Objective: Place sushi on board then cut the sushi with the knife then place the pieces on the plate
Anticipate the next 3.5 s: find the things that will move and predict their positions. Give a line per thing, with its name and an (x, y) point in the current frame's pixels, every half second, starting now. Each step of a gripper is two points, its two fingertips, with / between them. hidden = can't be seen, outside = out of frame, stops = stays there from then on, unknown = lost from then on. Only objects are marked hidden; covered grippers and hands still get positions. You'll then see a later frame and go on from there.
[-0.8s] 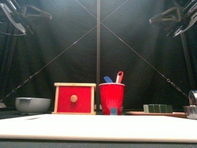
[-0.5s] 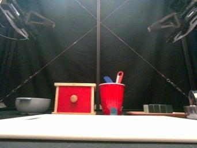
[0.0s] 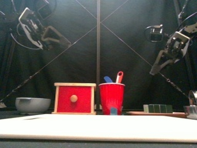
green toy sushi roll: (158, 109) (158, 109) (158, 109) (158, 109) (158, 109) (154, 96) (149, 87) (143, 90)
robot's left gripper: (68, 39)/(68, 39) (77, 60)/(77, 60) (77, 60)/(77, 60) (77, 60)/(77, 60) (77, 60)/(77, 60) (77, 57)/(77, 57) (75, 55)/(75, 55) (72, 54)/(72, 54)
robot's right gripper: (149, 64)/(149, 65) (157, 80)/(154, 82) (154, 89)/(152, 89) (156, 103)/(153, 102) (156, 110)/(153, 109) (150, 95)/(151, 98) (145, 80)/(150, 87) (136, 83)/(149, 90)

